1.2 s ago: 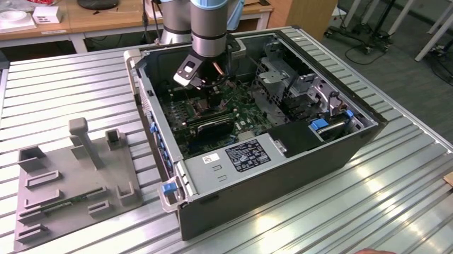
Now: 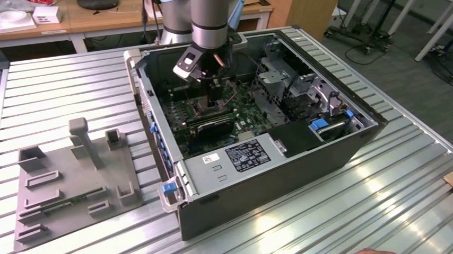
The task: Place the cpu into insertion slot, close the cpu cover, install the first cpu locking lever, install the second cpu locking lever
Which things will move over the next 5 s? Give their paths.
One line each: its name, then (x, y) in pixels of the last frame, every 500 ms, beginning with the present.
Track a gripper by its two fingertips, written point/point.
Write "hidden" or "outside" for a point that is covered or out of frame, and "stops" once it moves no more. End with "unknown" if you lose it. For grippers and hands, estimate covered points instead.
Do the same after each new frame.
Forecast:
gripper: (213, 108)/(207, 96) (214, 104)/(207, 92) (214, 99)/(207, 86) (214, 98)/(207, 86) (214, 98)/(207, 86) (213, 97)/(208, 88) (212, 95)/(209, 90) (211, 93)/(211, 93) stops

